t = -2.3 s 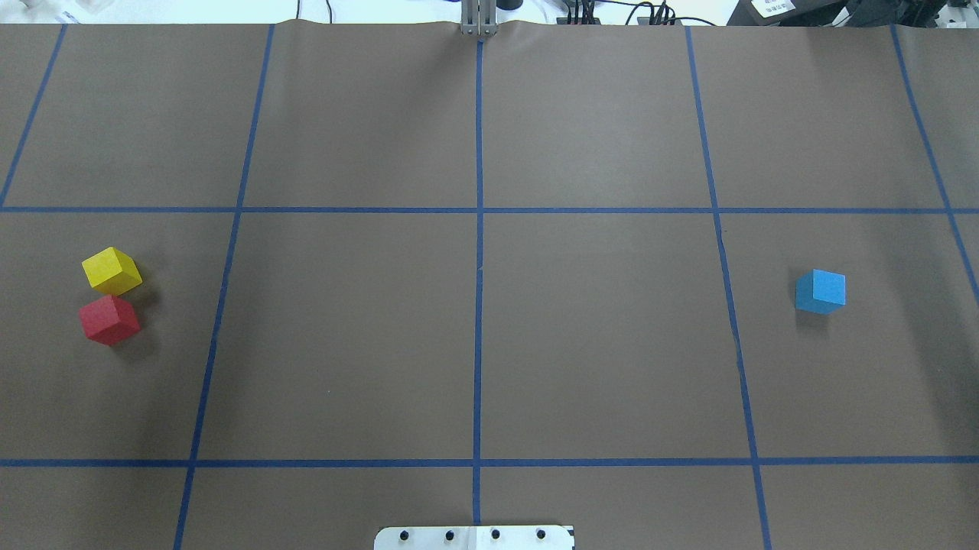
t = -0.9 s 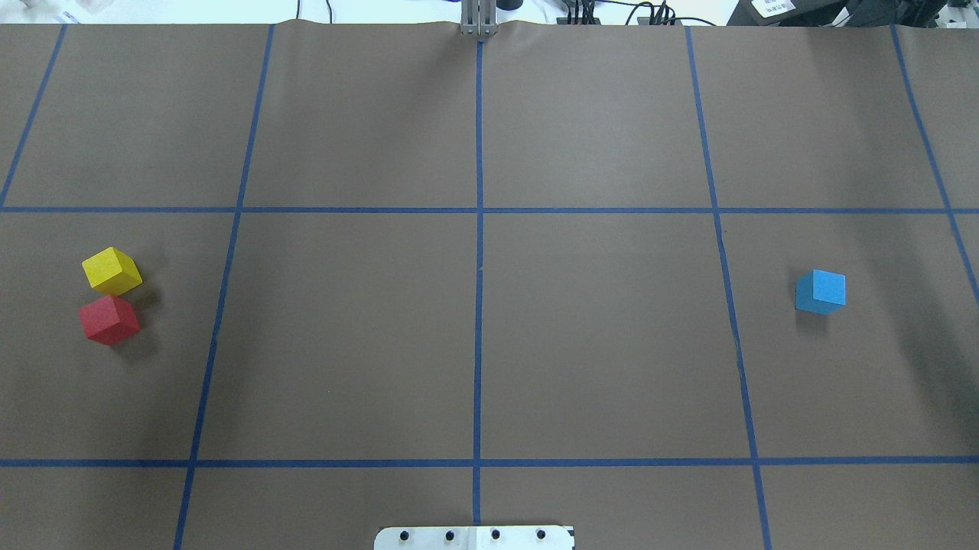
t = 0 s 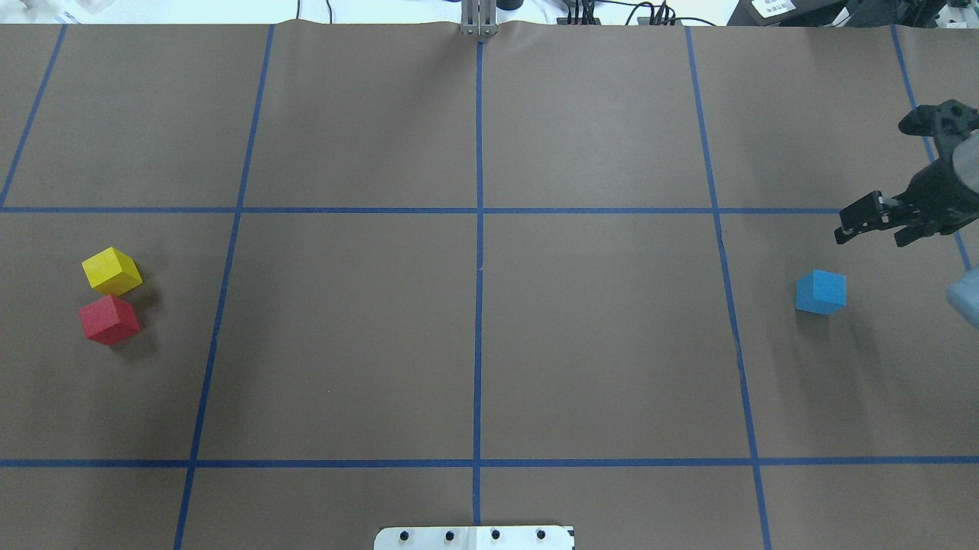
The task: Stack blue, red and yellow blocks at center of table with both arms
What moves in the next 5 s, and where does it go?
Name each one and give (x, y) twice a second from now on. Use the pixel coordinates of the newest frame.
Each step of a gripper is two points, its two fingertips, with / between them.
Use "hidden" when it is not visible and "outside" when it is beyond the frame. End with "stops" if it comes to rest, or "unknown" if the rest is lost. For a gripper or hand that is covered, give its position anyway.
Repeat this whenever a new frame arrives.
blue block: (820, 292) (820, 292) (820, 292) (820, 292) (811, 282) (759, 244) (660, 203) (556, 202) (494, 214) (476, 241) (470, 252)
robot's right gripper: (845, 236)/(902, 237) (803, 261)/(860, 266) (805, 274)/(862, 279) (801, 284)/(856, 289) (800, 288)/(831, 290) (760, 244)/(791, 246) (599, 189)/(631, 188) (497, 217)/(528, 214) (465, 244)/(496, 242) (460, 251)/(490, 251) (444, 240)/(499, 240)

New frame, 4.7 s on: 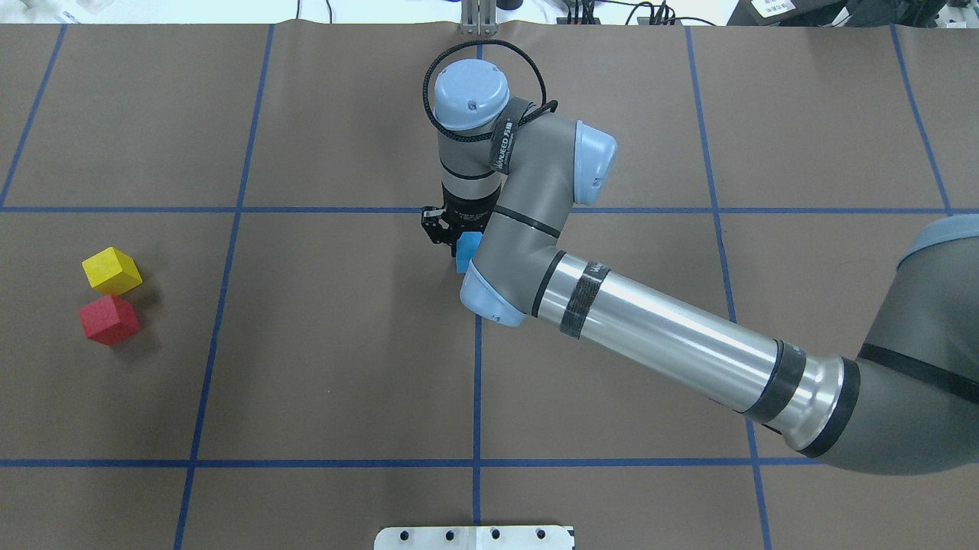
red block: (109, 319) (109, 319) (109, 319) (109, 319) (109, 319) (109, 319) (109, 319) (110, 319) (229, 294) (345, 268) (443, 242)
robot's left gripper: outside outside outside (7, 275)/(75, 257) (57, 313)/(122, 293) (69, 331)/(131, 313) (80, 329)/(138, 313) (93, 327)/(129, 319) (172, 301)/(211, 296) (351, 261)/(390, 258) (444, 238)/(480, 236)
robot's right gripper: (452, 250)/(494, 250) (448, 222)/(505, 223) (553, 166)/(610, 165) (688, 143)/(744, 133) (770, 146)/(823, 133) (778, 148)/(831, 136) (780, 150)/(834, 138) (781, 151)/(835, 139) (782, 151)/(835, 140) (784, 155)/(838, 143) (787, 157)/(841, 147)

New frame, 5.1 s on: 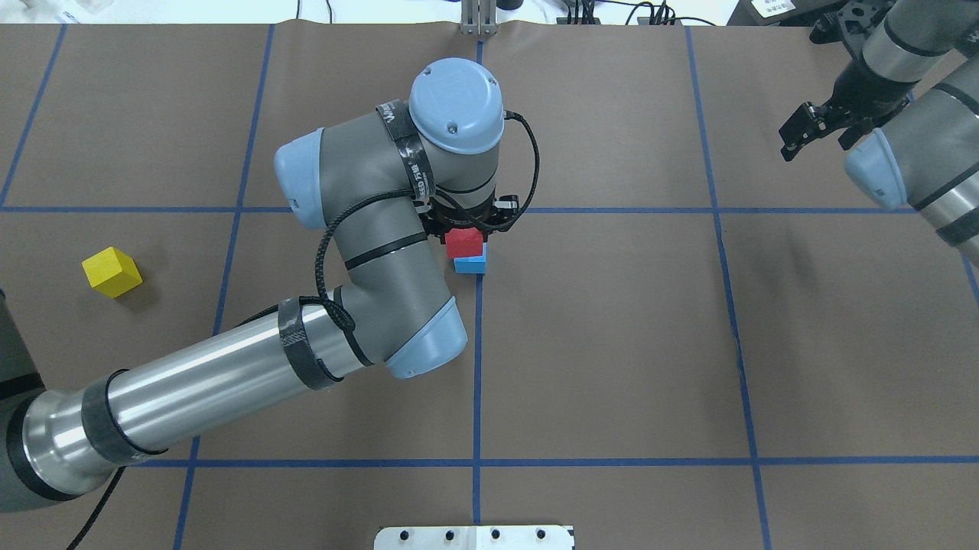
robot's left gripper: (449, 239)/(484, 237) (452, 239)/(486, 241) (451, 240)/(485, 243) (450, 240)/(484, 243) (452, 238)/(486, 241) (451, 237)/(485, 240) (446, 231)/(503, 235) (421, 201)/(481, 203) (255, 198)/(320, 199) (94, 242)/(160, 238) (54, 261)/(120, 252)

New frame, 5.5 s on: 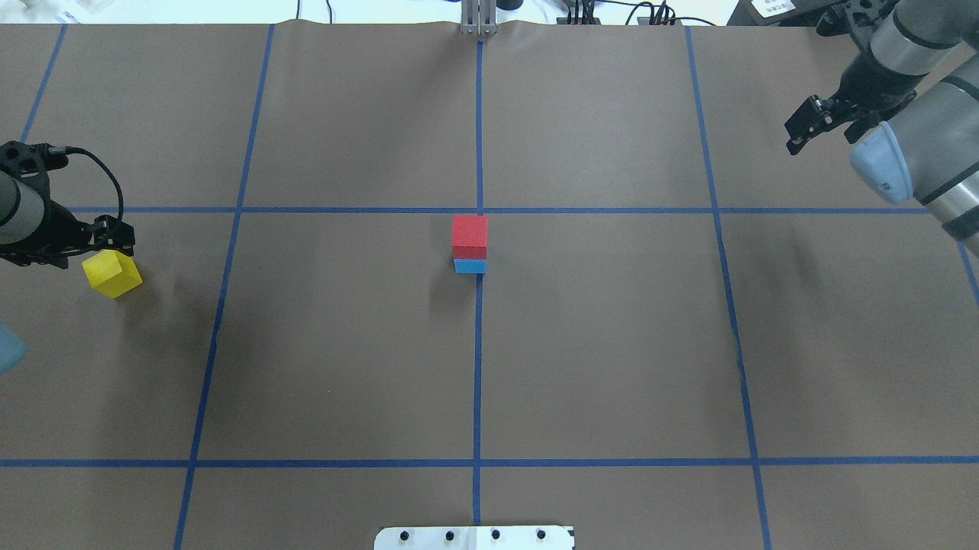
yellow block: (112, 272) (112, 272) (111, 272) (111, 269) (149, 250) (291, 210) (425, 177) (458, 207) (465, 221) (465, 227) (467, 229)
robot's left gripper: (68, 262)/(129, 251) (72, 264)/(131, 254) (77, 277)/(137, 267) (95, 276)/(131, 270) (121, 250)/(157, 245) (265, 195)/(303, 192) (414, 181)/(451, 182) (445, 213)/(480, 217) (449, 223)/(484, 228) (448, 227)/(483, 232) (450, 232)/(485, 236)

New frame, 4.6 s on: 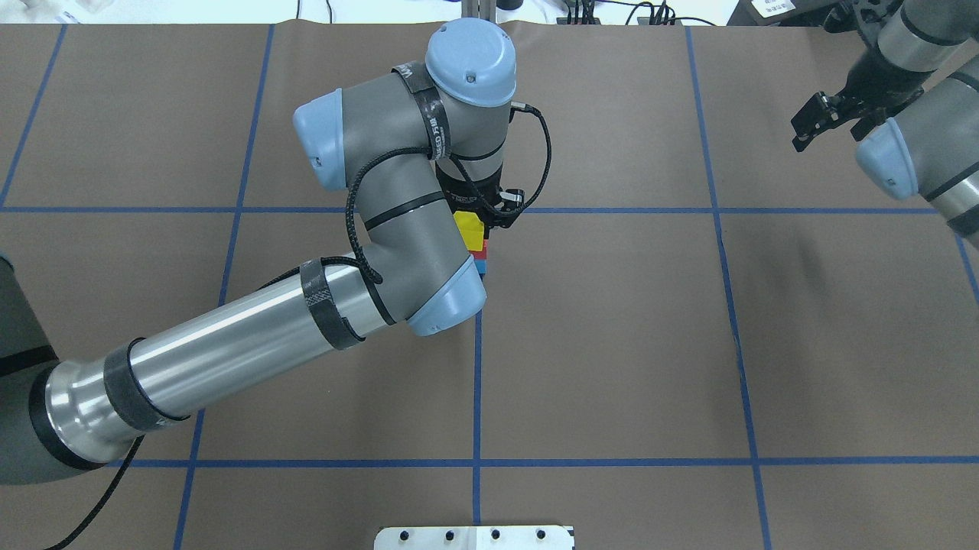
robot's left gripper: (449, 228)/(484, 233) (449, 231)/(486, 236) (440, 225)/(500, 232) (388, 158)/(455, 163) (124, 130)/(197, 144) outside outside outside outside stops
robot's right gripper: (799, 148)/(853, 137) (799, 147)/(853, 137) (798, 146)/(853, 136) (803, 139)/(858, 129) (818, 131)/(873, 118) (915, 113)/(974, 106) outside outside outside outside outside

